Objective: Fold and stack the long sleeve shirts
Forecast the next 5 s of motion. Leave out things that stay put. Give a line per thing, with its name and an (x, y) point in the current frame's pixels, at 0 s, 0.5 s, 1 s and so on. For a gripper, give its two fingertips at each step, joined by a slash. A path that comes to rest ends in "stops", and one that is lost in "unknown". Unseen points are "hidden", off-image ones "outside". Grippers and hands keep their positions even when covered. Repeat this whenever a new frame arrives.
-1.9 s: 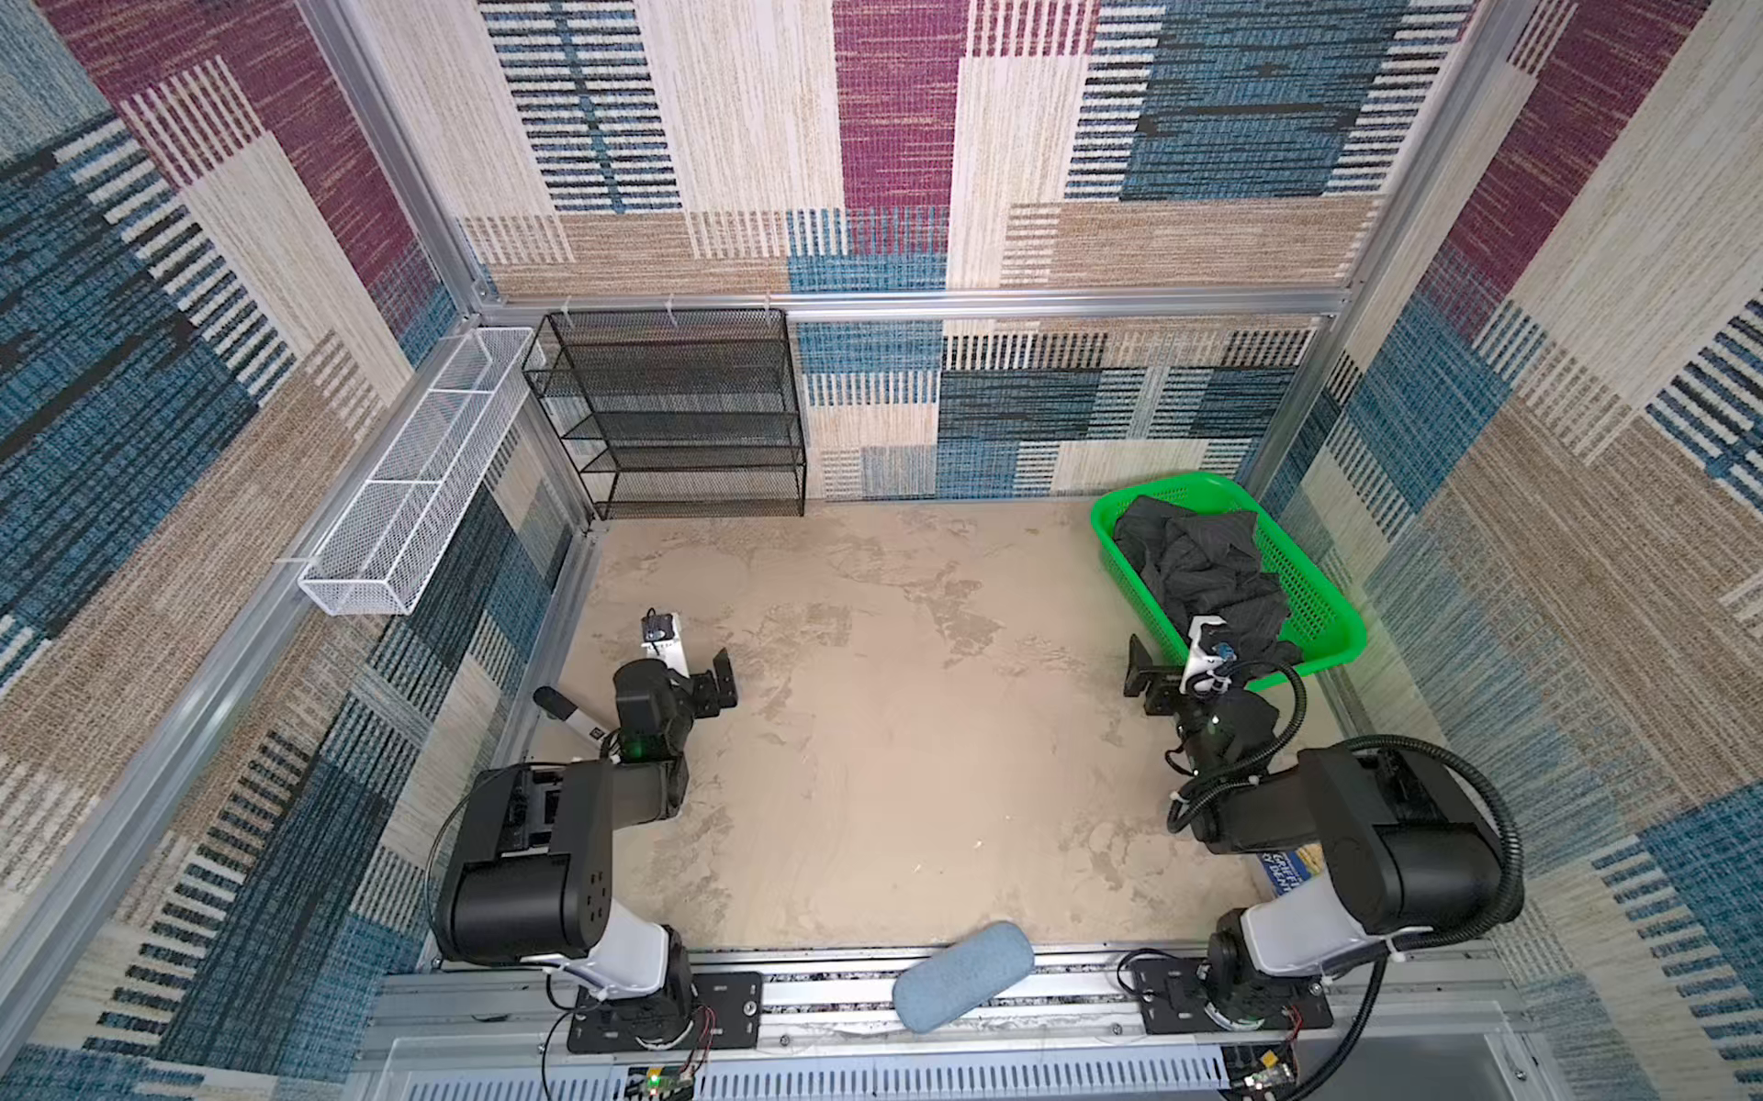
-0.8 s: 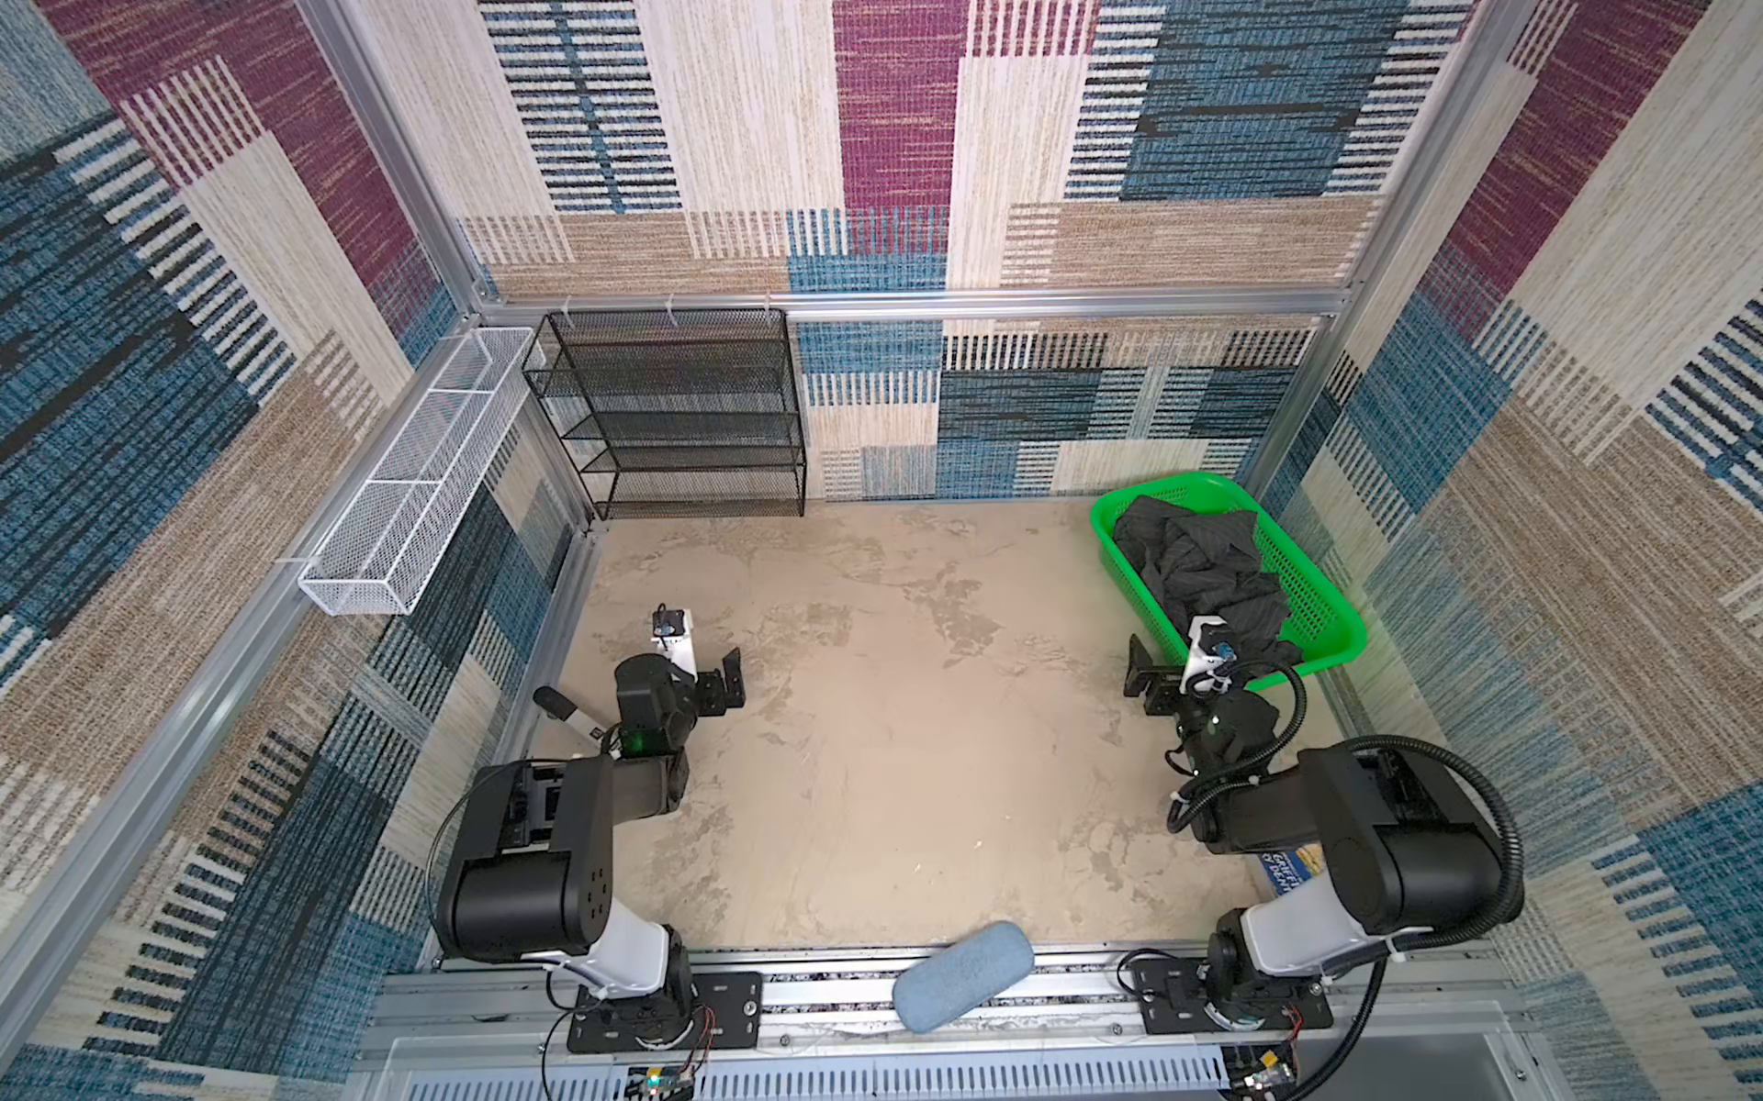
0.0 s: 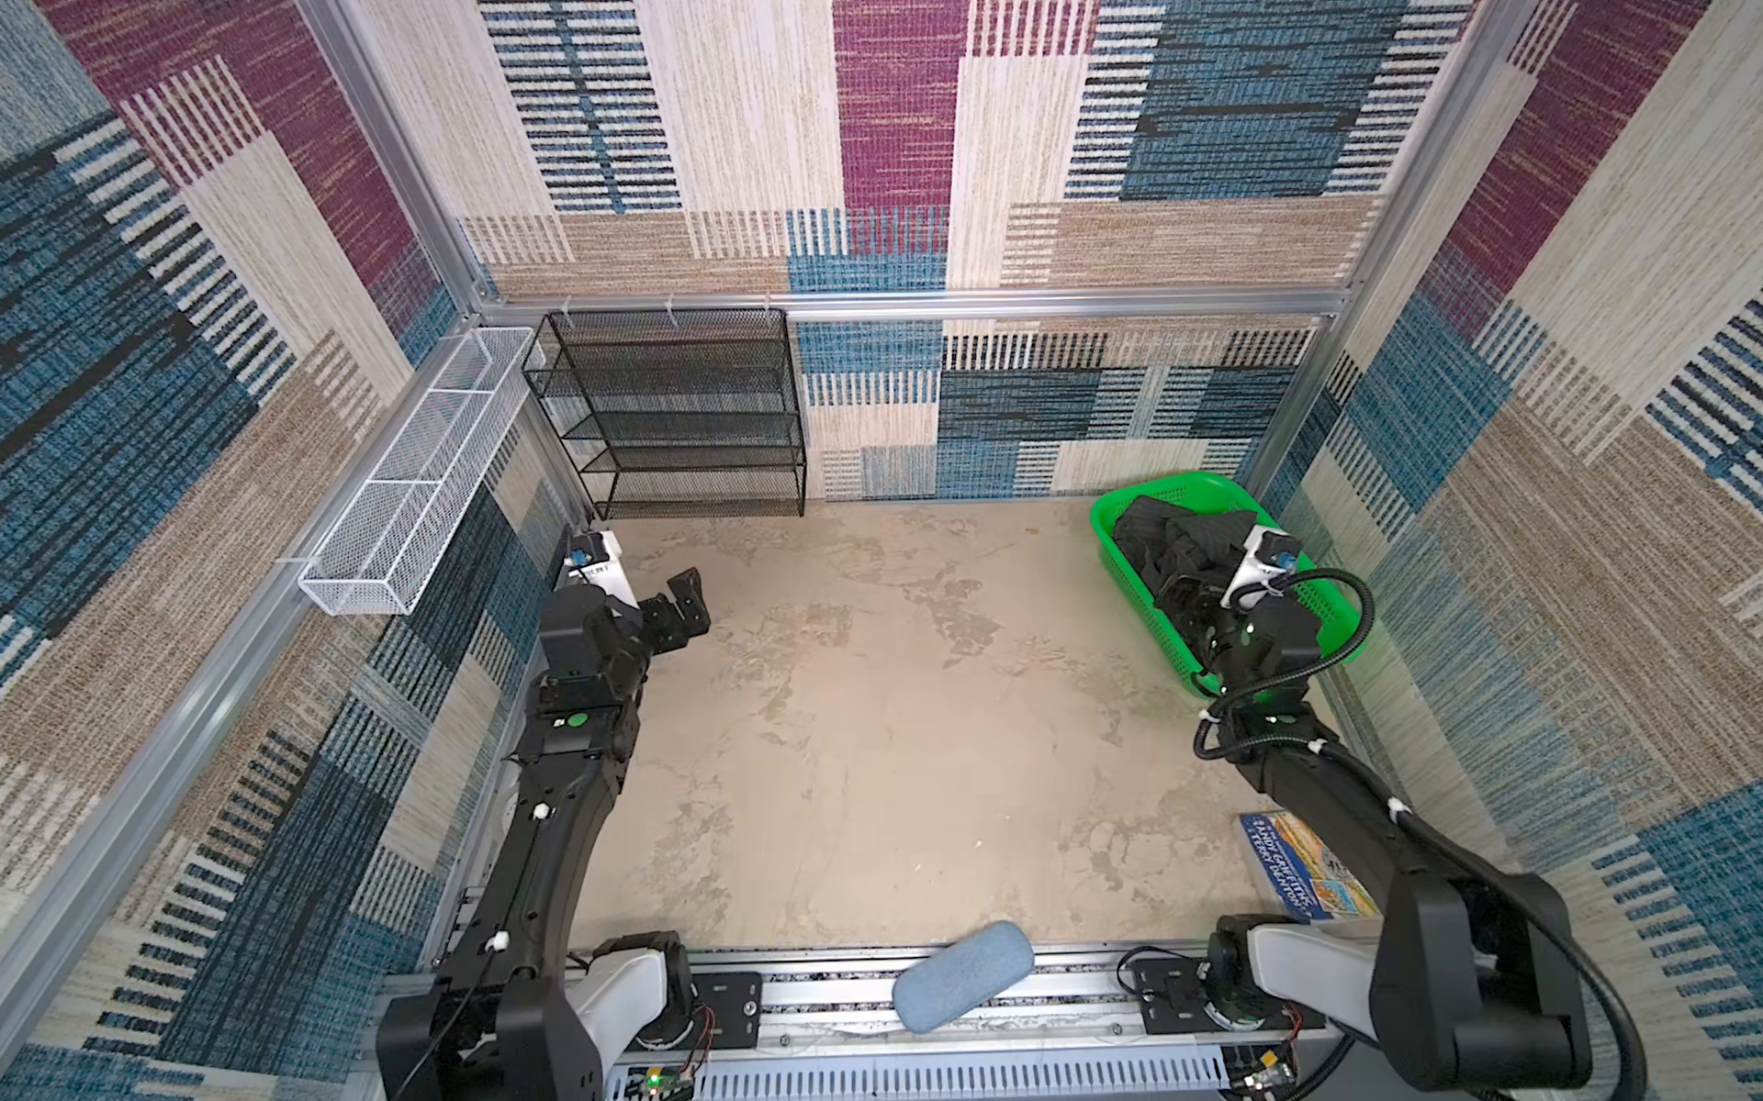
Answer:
dark grey pinstriped shirt: (1204, 578) (1204, 578) (1204, 578) (1204, 578) (1208, 578) (1195, 568) (1166, 584) (1121, 622) (1107, 633) stops
robot's left gripper: (628, 594)/(697, 574) (642, 647)/(705, 613) (658, 663)/(708, 635) (656, 667)/(712, 636) (663, 667)/(712, 638) (670, 657)/(715, 629) (671, 656)/(714, 628) (665, 661)/(708, 632) (672, 670)/(713, 641) stops
robot's right gripper: (1174, 550)/(1247, 567) (1217, 502)/(1276, 526) (1225, 603)/(1256, 619) (1222, 648)/(1244, 661) (1246, 562)/(1247, 563) (1142, 476)/(1144, 476) (877, 603)/(878, 602) (918, 672)/(954, 653) (1079, 554)/(1117, 568) (1130, 558)/(1165, 576) (1133, 532)/(1135, 533)

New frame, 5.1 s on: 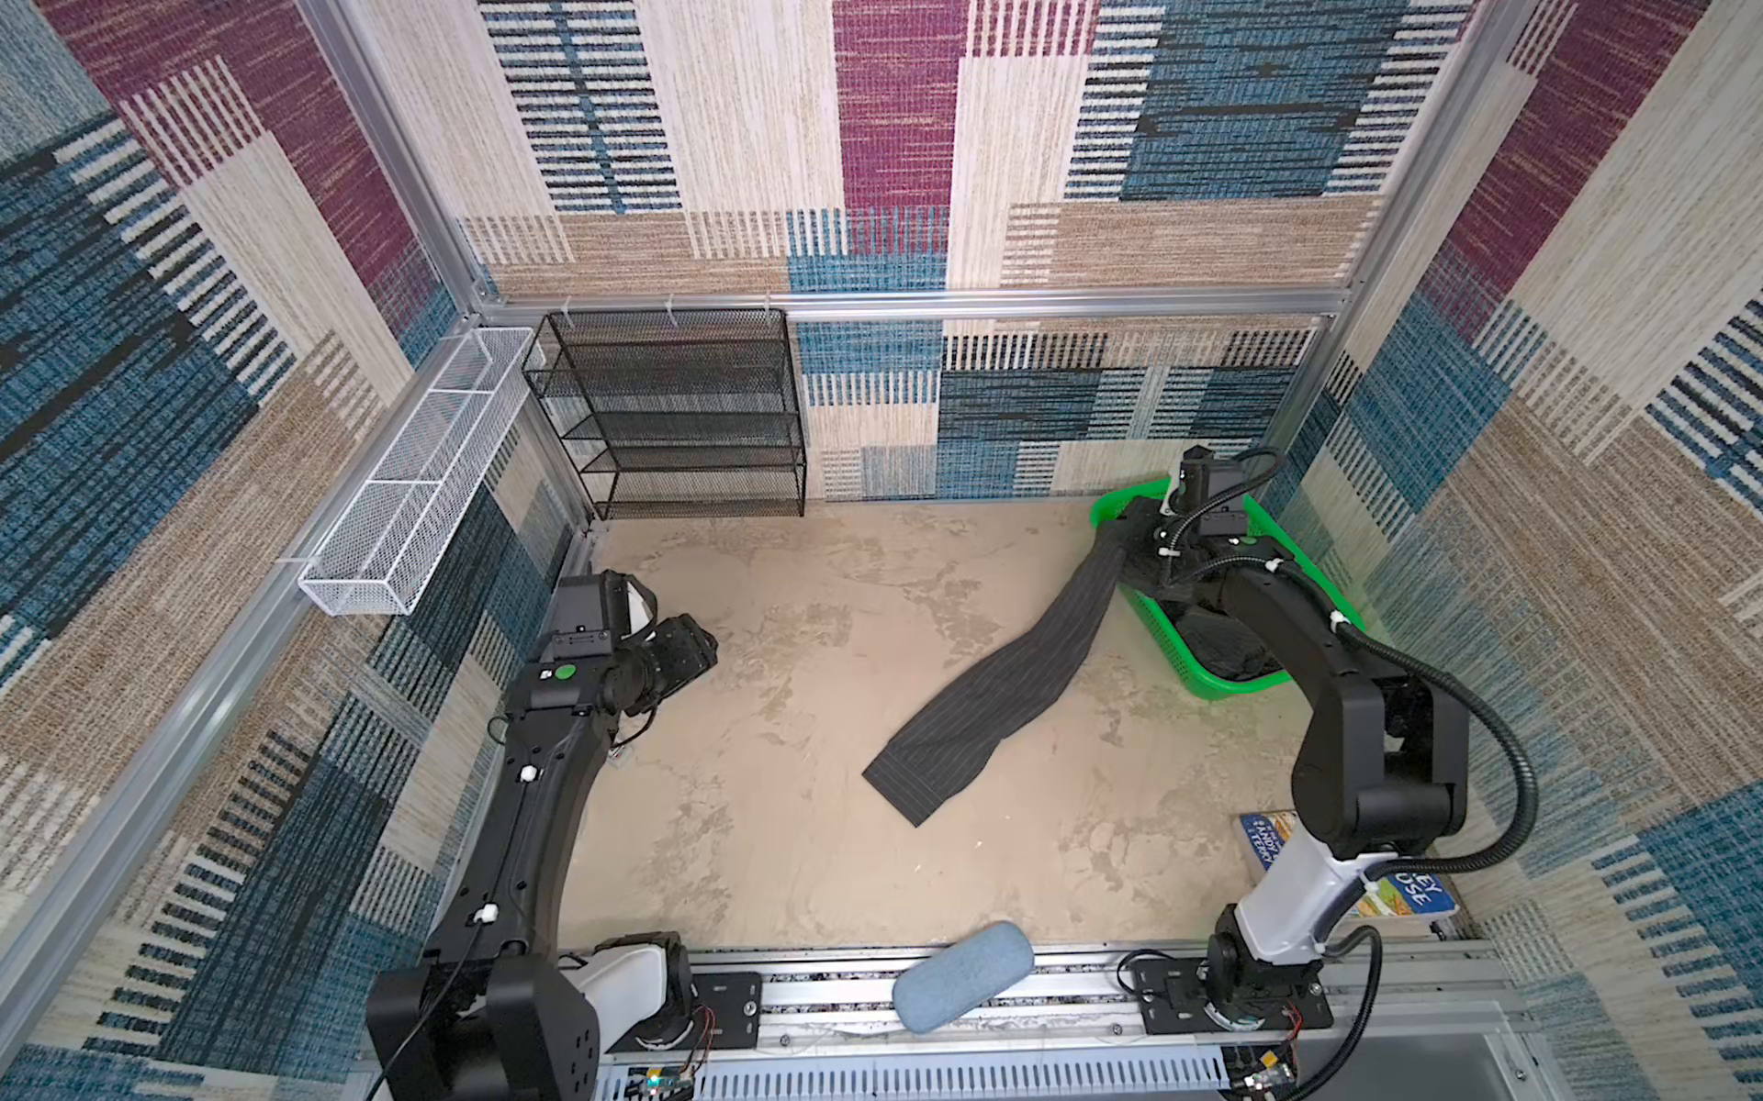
dark grey pinstriped shirt: (1107, 628) (1080, 622) (1094, 622) (1094, 628) (1094, 628) (1094, 628) (1086, 612) (1052, 619) (1018, 629) (1003, 647) (1005, 650)
robot's left gripper: (677, 668)/(715, 642) (677, 666)/(713, 641) (672, 663)/(710, 636) (680, 676)/(716, 649) (683, 669)/(719, 644) (686, 668)/(720, 643) (691, 668)/(725, 644) (689, 659)/(723, 635) (663, 681)/(702, 651) (658, 709)/(710, 663) (742, 715)/(798, 679)
robot's right gripper: (1131, 524)/(1132, 524) (1020, 523)/(1021, 523) (908, 632)/(922, 628) (1004, 503)/(1052, 505) (1041, 503)/(1084, 499) (1083, 530)/(1092, 529) (1064, 450)/(1066, 450) (927, 389)/(930, 388) (804, 582)/(807, 581) (812, 630)/(853, 609) (1029, 598)/(1078, 601)

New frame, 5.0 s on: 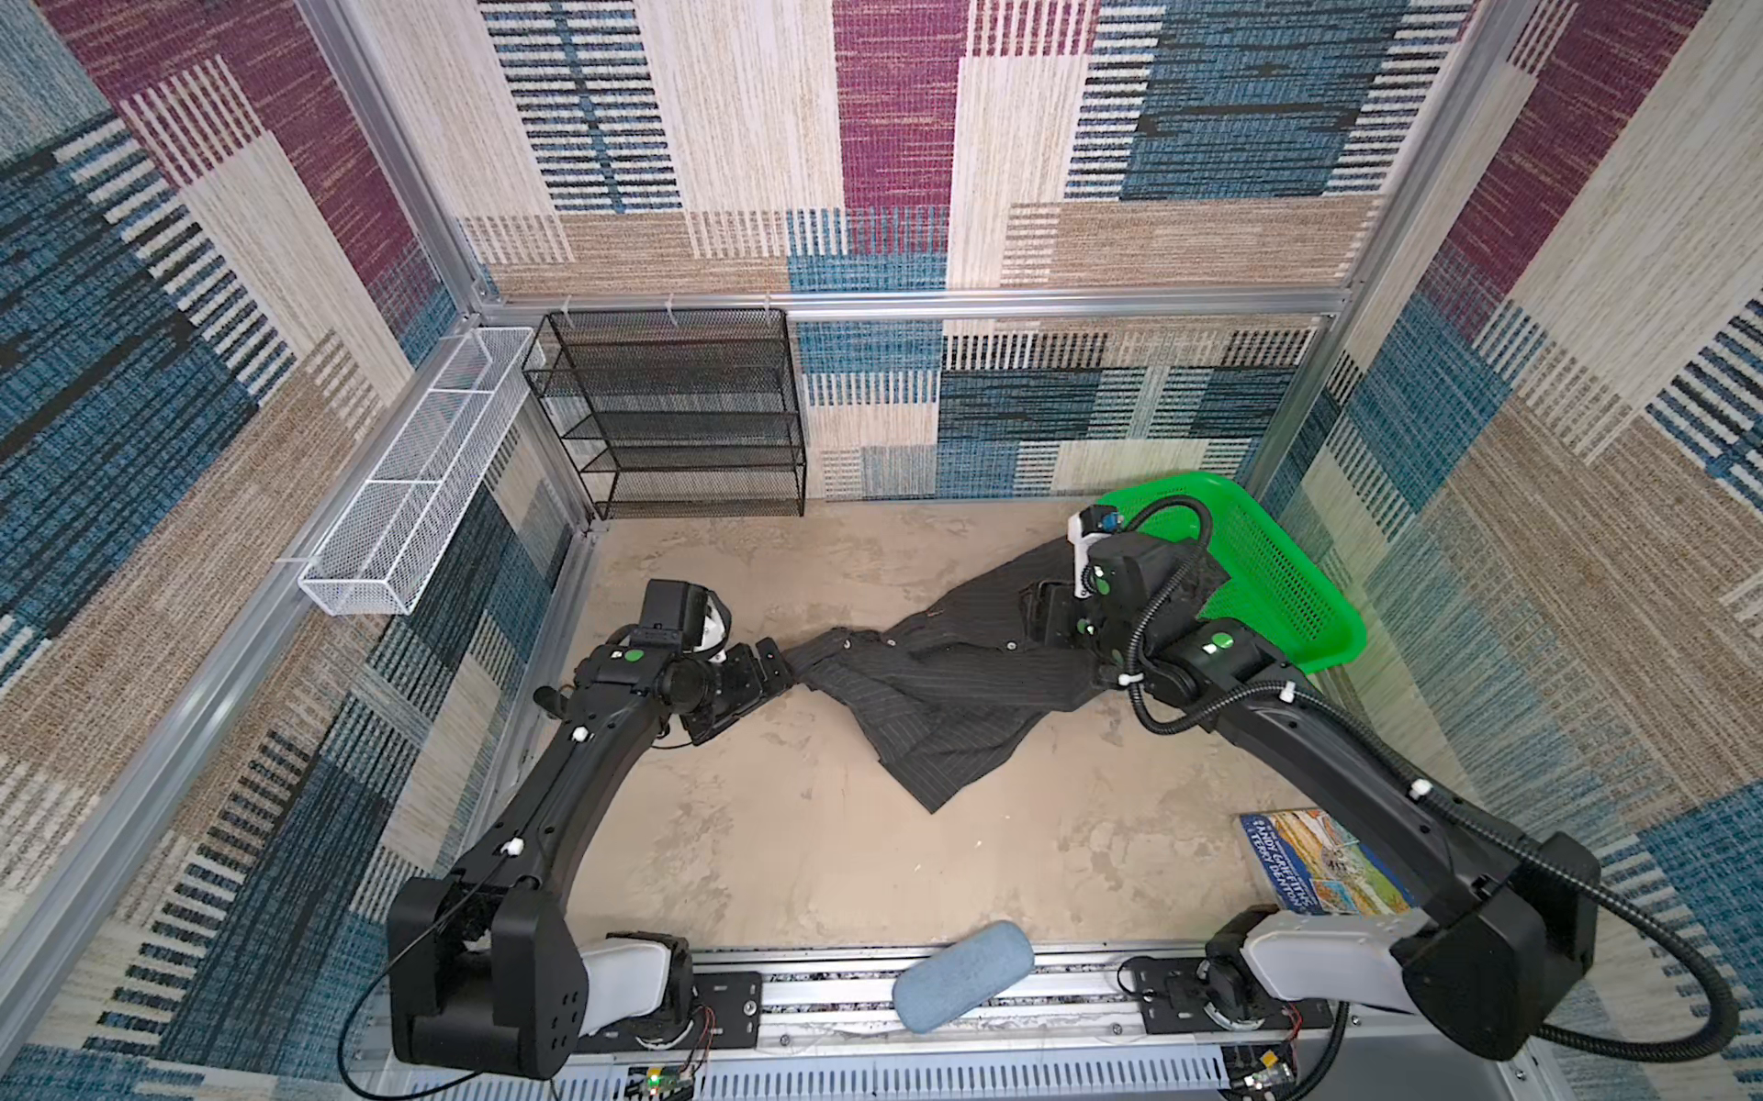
dark grey pinstriped shirt: (1005, 650) (1005, 649) (1002, 648) (971, 655) (912, 674) (876, 685) (876, 685) (876, 685) (876, 685) (874, 685) (856, 683)
green plastic basket: (1226, 581) (1226, 581) (1226, 581) (1226, 581) (1226, 581) (1226, 581) (1239, 572) (1246, 560) stops
robot's left gripper: (739, 714)/(796, 678) (816, 704)/(867, 677) (852, 669)/(853, 669) (778, 612)/(778, 612) (705, 637)/(705, 637) (708, 648)/(708, 648) (714, 654)/(714, 654) (715, 648)/(715, 648) (718, 641)/(718, 641) (717, 643)/(717, 643) (706, 614)/(706, 614)
robot's right gripper: (1018, 598)/(1067, 599) (1123, 616)/(1174, 630) (1111, 615)/(1158, 626) (1111, 632)/(1156, 642) (1099, 644)/(1143, 654) (1102, 645)/(1139, 654) (1115, 568)/(1144, 577) (1066, 575)/(1109, 581) (979, 723)/(1025, 726) (966, 733)/(981, 734) (986, 676)/(988, 676)

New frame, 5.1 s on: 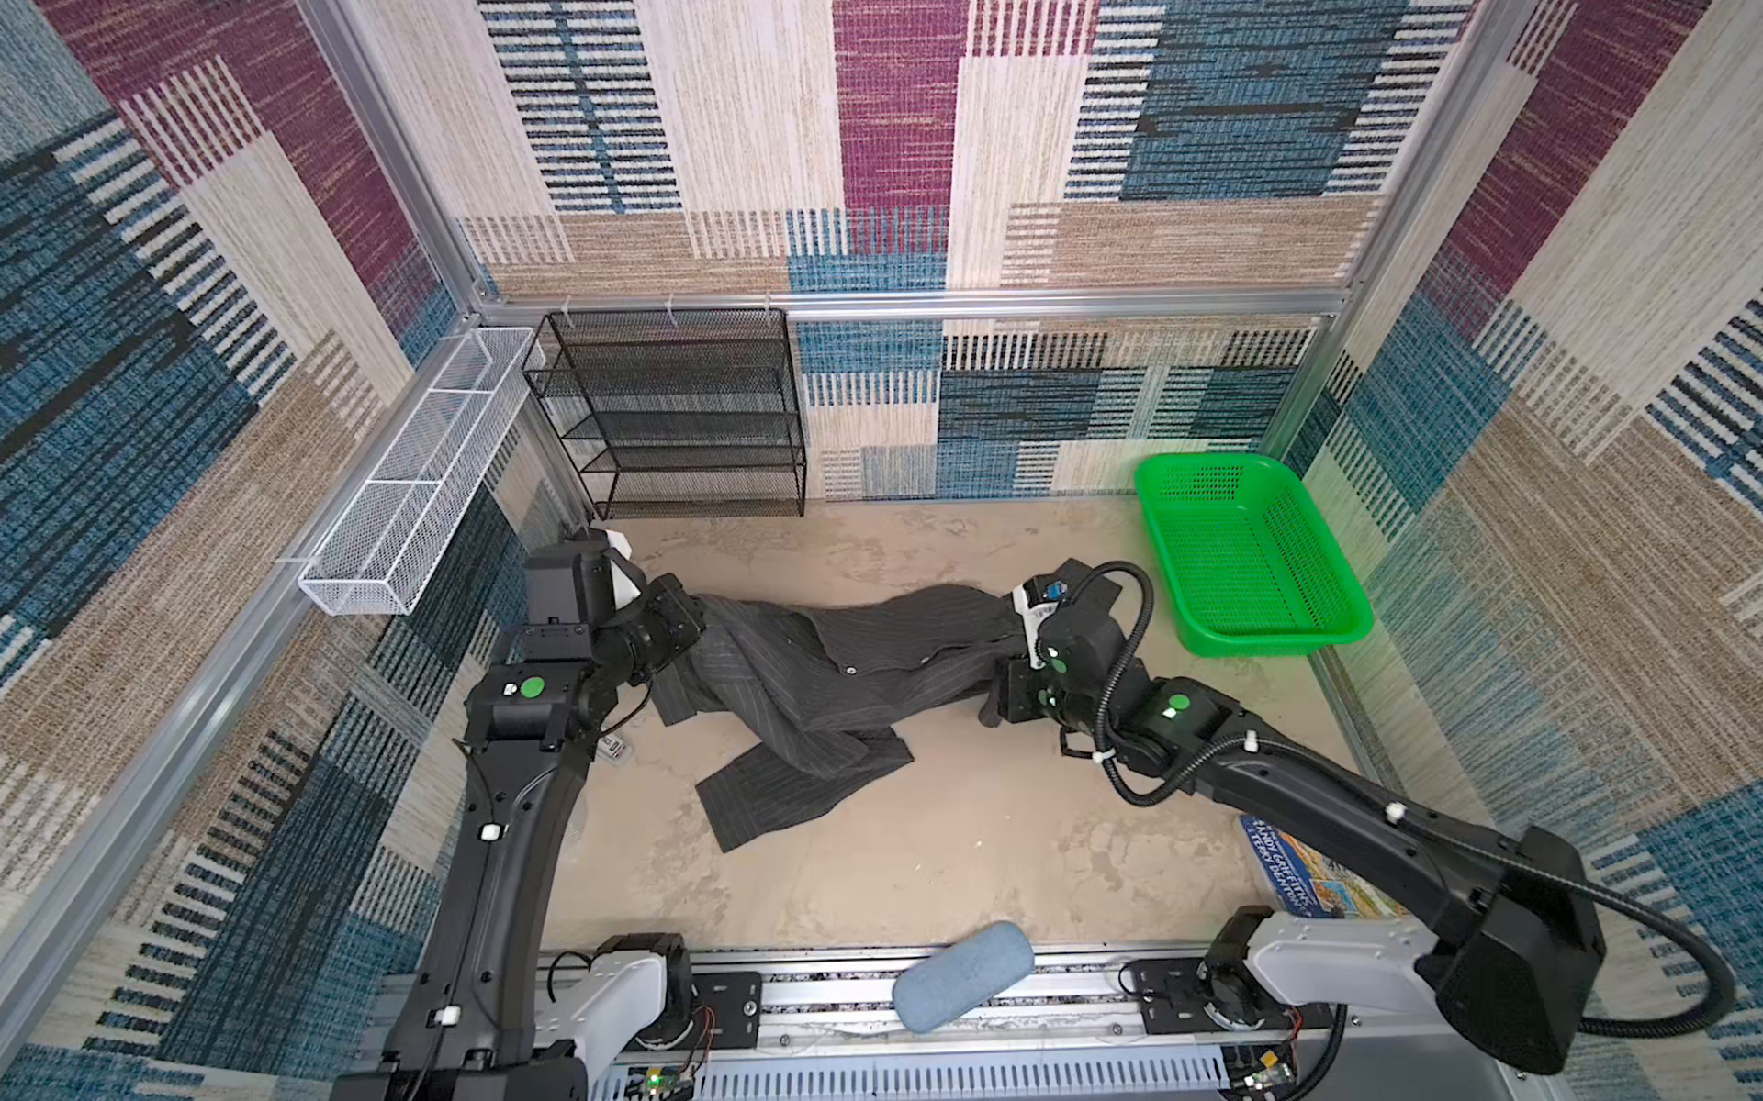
dark grey pinstriped shirt: (851, 683) (842, 687) (838, 700) (860, 660) (865, 672) (871, 672) (871, 672) (876, 659) (882, 646) stops
robot's left gripper: (702, 604)/(702, 604) (672, 595)/(672, 595) (661, 587)/(661, 587) (702, 562)/(734, 534) (679, 592)/(722, 558) (650, 640)/(693, 601) (607, 663)/(639, 618) (604, 671)/(632, 626) (620, 670)/(645, 626) (683, 688)/(713, 648) (738, 761)/(779, 724)
robot's right gripper: (997, 666)/(999, 666) (1034, 618)/(1035, 617) (1040, 612)/(1043, 611) (1034, 540)/(1047, 539) (956, 609)/(994, 596) (796, 818)/(831, 781) (772, 860)/(801, 819) (798, 805)/(799, 803) (868, 541)/(869, 540) (927, 426)/(964, 416) (1001, 543)/(1058, 534)

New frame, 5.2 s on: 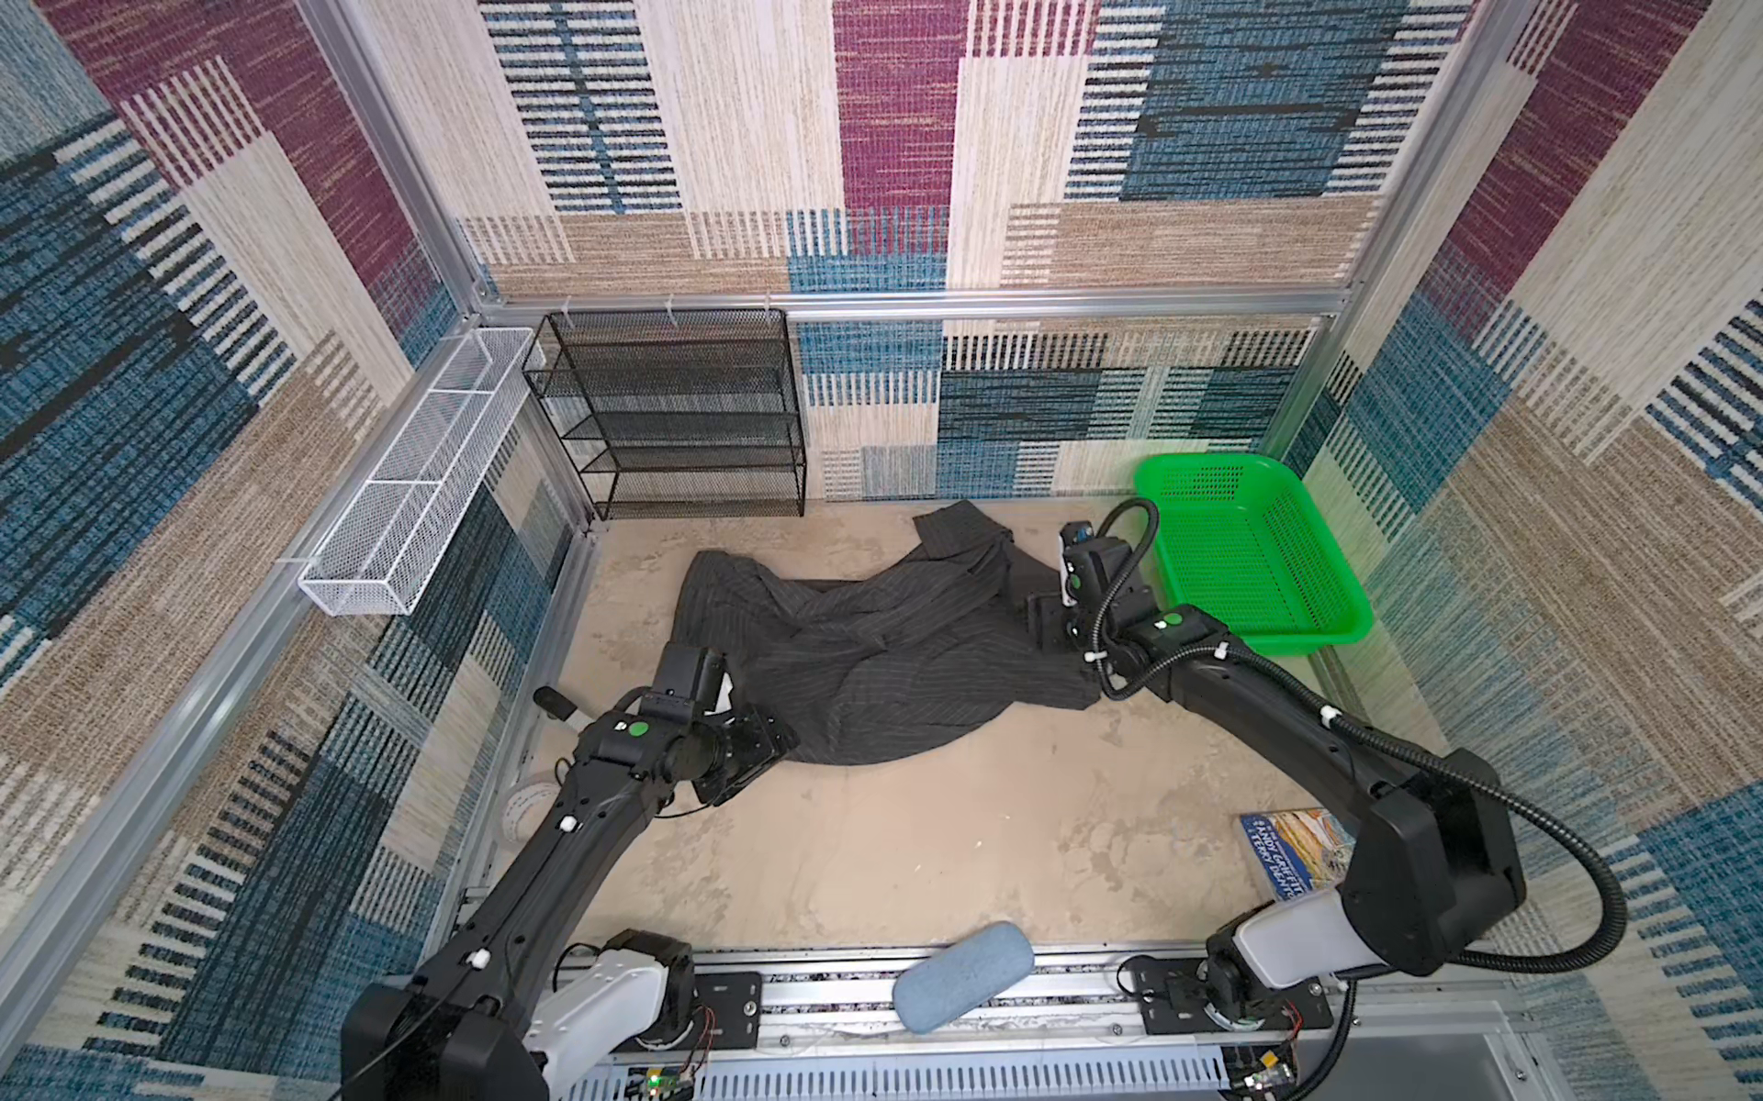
robot's left gripper: (758, 770)/(799, 740) (827, 766)/(872, 752) (907, 743)/(952, 743) (907, 735)/(942, 744) (923, 737)/(924, 737) (905, 731)/(906, 731) (850, 728)/(851, 729) (882, 663)/(901, 669) (818, 641)/(849, 641) (755, 699)/(789, 693) (757, 764)/(792, 744)
robot's right gripper: (1028, 615)/(1083, 611) (1081, 700)/(1136, 707) (1067, 683)/(1106, 690) (1065, 682)/(1102, 689) (1058, 695)/(1094, 704) (1084, 625)/(1087, 625) (1101, 617)/(1108, 618) (1059, 671)/(1111, 670) (928, 770)/(977, 746) (903, 774)/(914, 768) (858, 723)/(862, 721)

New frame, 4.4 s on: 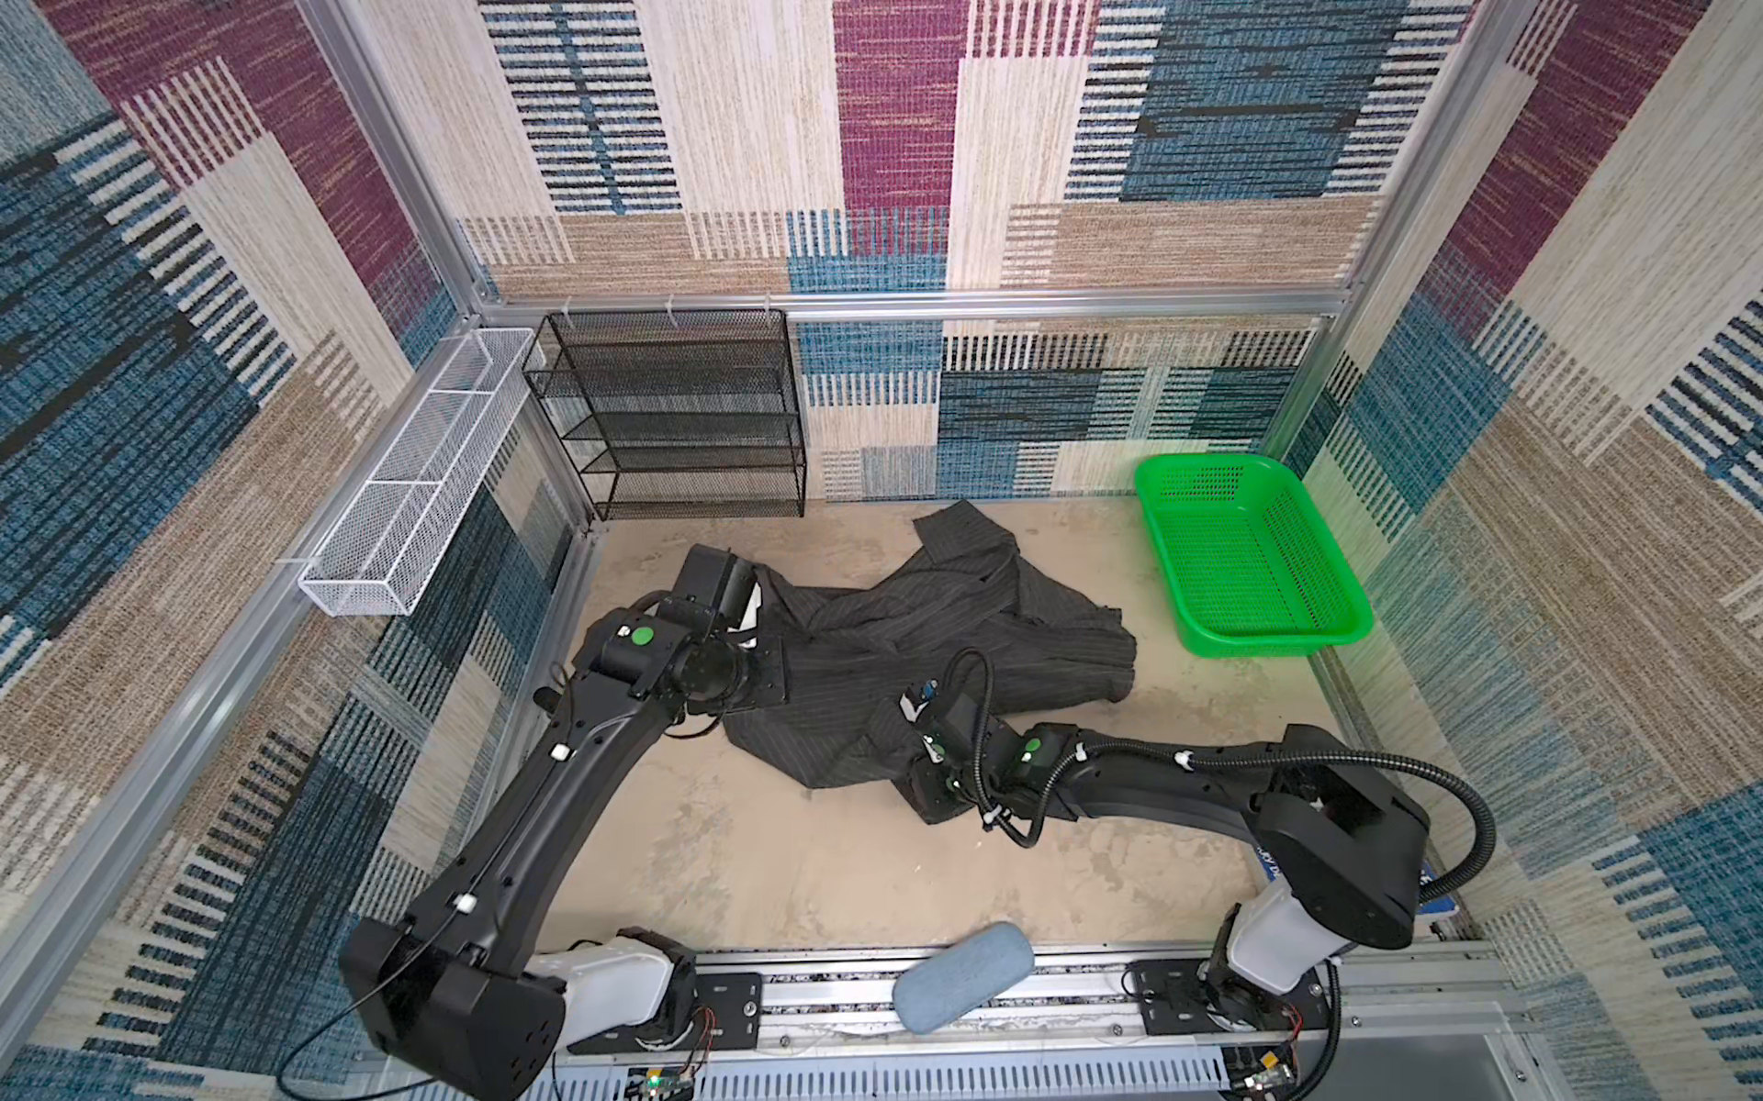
robot's left gripper: (758, 689)/(792, 683) (757, 761)/(793, 742) (762, 771)/(794, 745) (764, 747)/(796, 721) (800, 765)/(824, 736) (841, 724)/(855, 684) (854, 707)/(865, 673) (842, 684)/(851, 662) (822, 688)/(839, 666) (831, 697)/(846, 670) (850, 692)/(858, 665)
robot's right gripper: (908, 781)/(927, 772) (856, 731)/(859, 729) (898, 687)/(902, 686) (950, 636)/(972, 633) (971, 657)/(1004, 653) stops

